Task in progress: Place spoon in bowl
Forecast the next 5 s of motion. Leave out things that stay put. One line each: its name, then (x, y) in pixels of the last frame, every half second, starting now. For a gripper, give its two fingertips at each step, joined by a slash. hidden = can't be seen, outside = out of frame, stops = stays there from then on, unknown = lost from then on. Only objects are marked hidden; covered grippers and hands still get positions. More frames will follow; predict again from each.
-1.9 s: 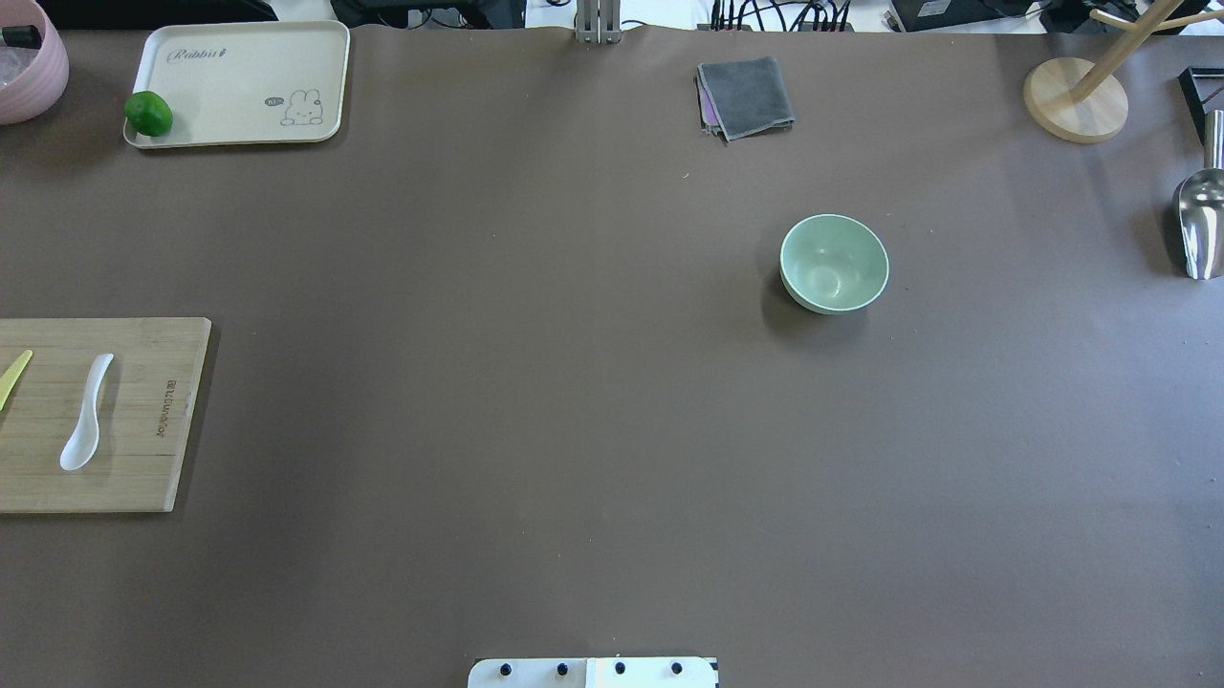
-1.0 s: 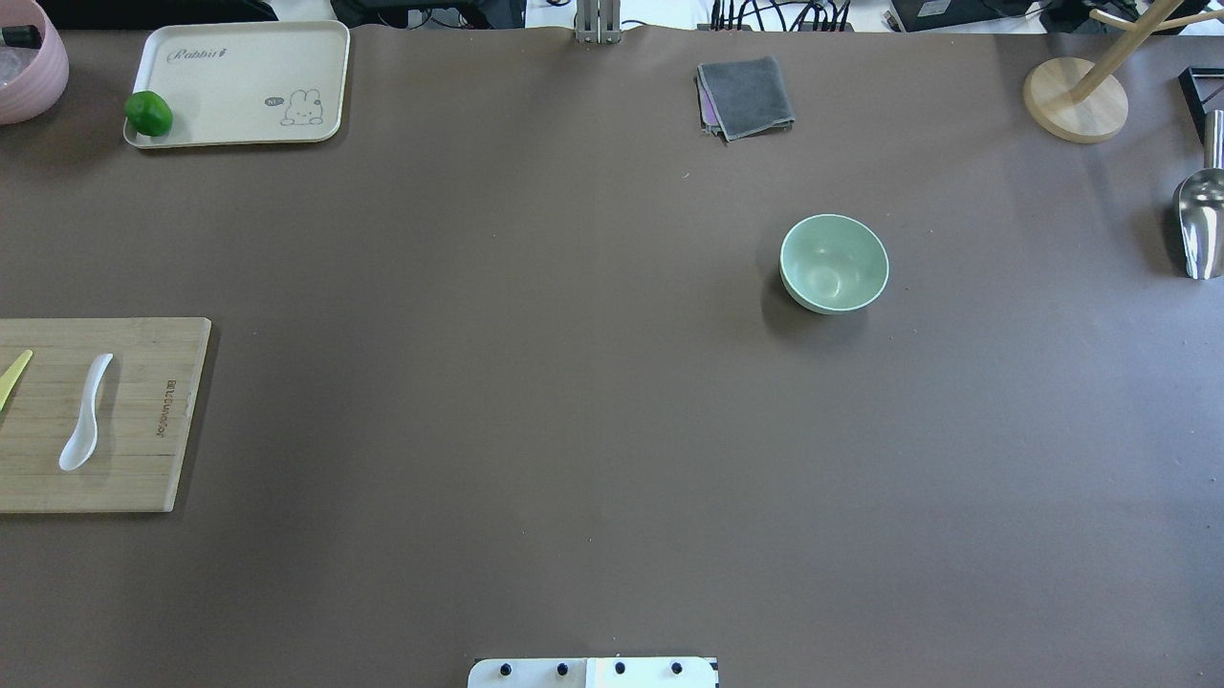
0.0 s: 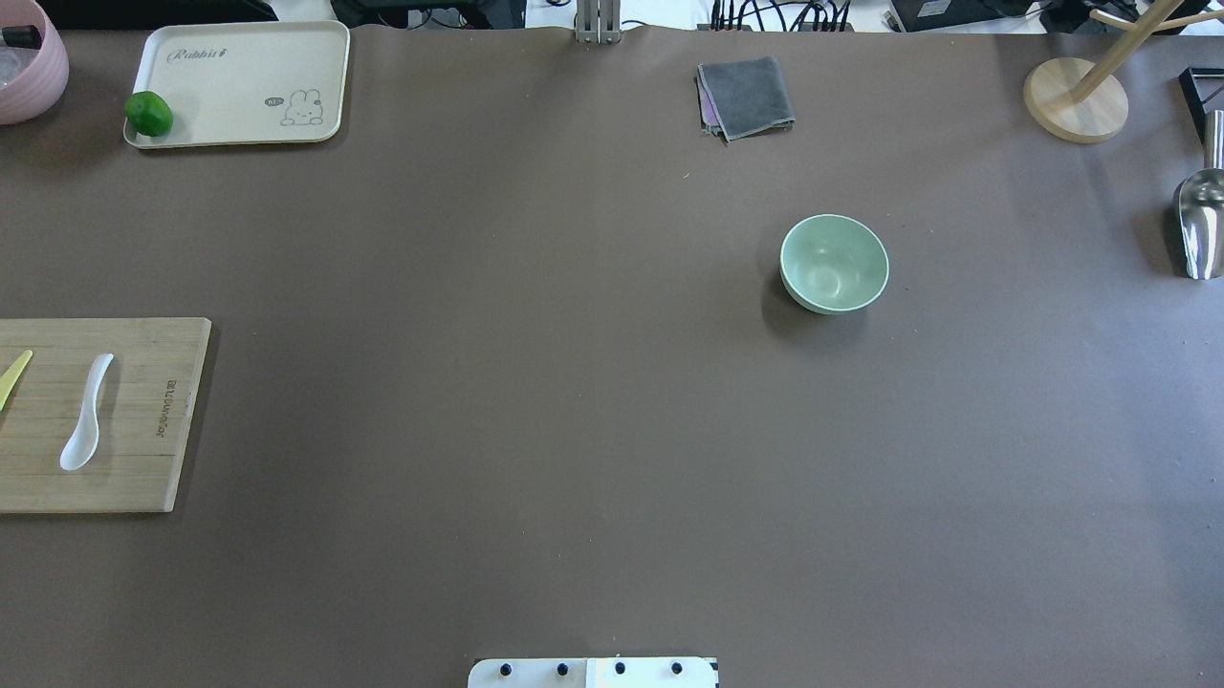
green bowl: (834, 264) (834, 264) (834, 264) (834, 264) (834, 264) (834, 264) (834, 264) (797, 255) (761, 247) (712, 256) (627, 313)
robot's right gripper: outside outside outside (1138, 268)/(1211, 285) (912, 280)/(969, 302) (879, 298)/(910, 312) (863, 284)/(891, 296) (862, 281)/(888, 292) (843, 273)/(845, 274) (750, 278)/(753, 279) (649, 353)/(651, 354)

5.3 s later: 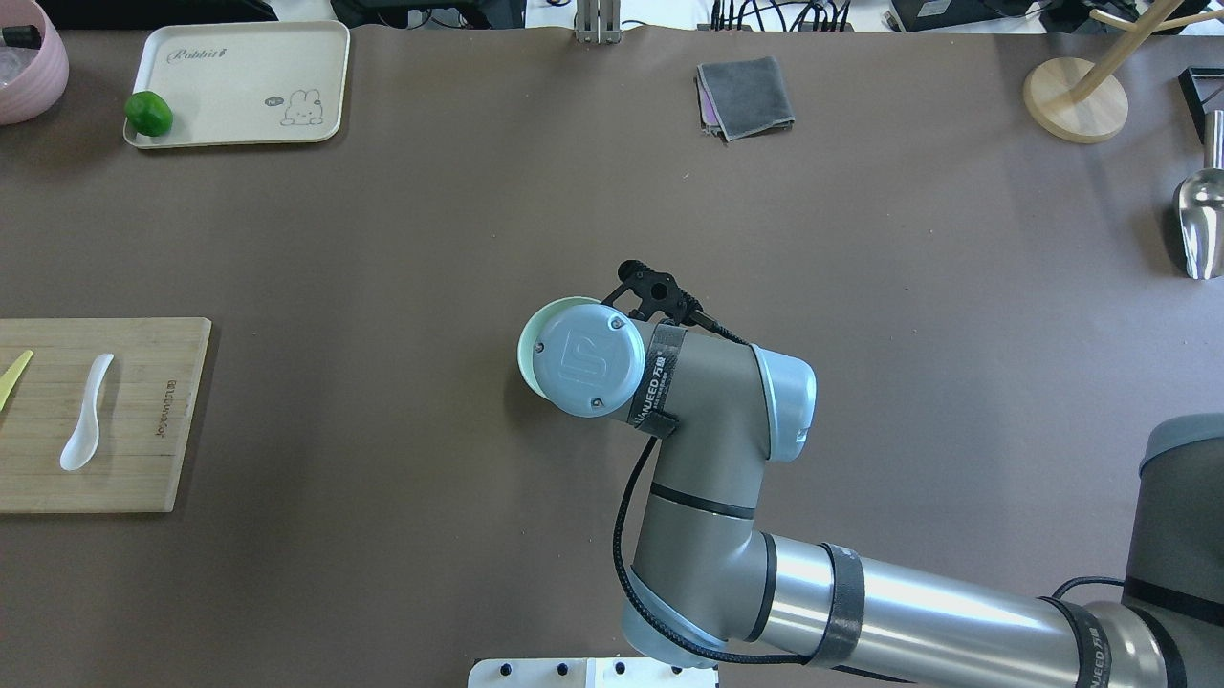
white spoon: (86, 417) (86, 417) (86, 417) (86, 417) (86, 417) (94, 413) (136, 395) (266, 358) (476, 341) (563, 341) (572, 338)
robot's left gripper: outside outside outside/(30, 293) (12, 362)/(79, 362) (57, 381)/(109, 382) (91, 376)/(121, 377) (125, 366)/(137, 366) (251, 320)/(262, 318) (482, 304)/(491, 298) (540, 303)/(553, 292) (494, 318)/(541, 280)
robot's right gripper: (623, 372)/(627, 375) (607, 338)/(644, 361) (718, 239)/(794, 269) (951, 225)/(1030, 236) (1162, 261)/outside (1210, 271)/outside (1216, 269)/outside outside outside stops

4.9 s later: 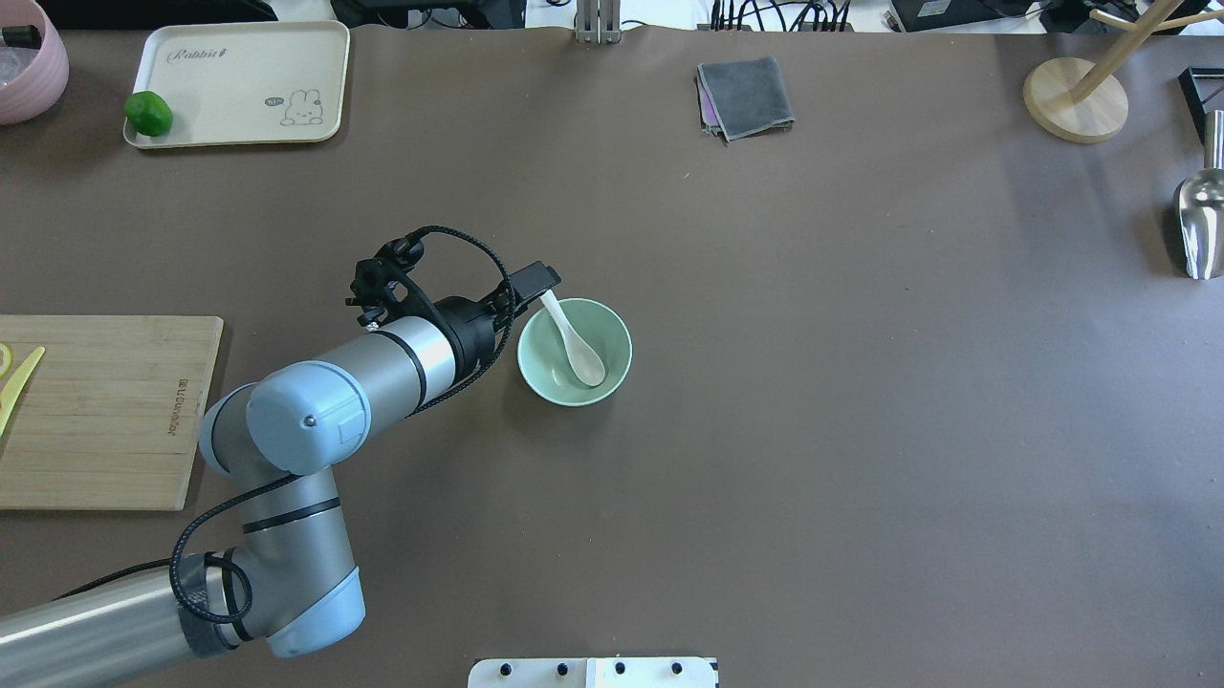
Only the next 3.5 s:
robot's left gripper: (507, 314)/(554, 276) (328, 342)/(388, 319) (28, 301)/(99, 308) outside outside outside outside outside

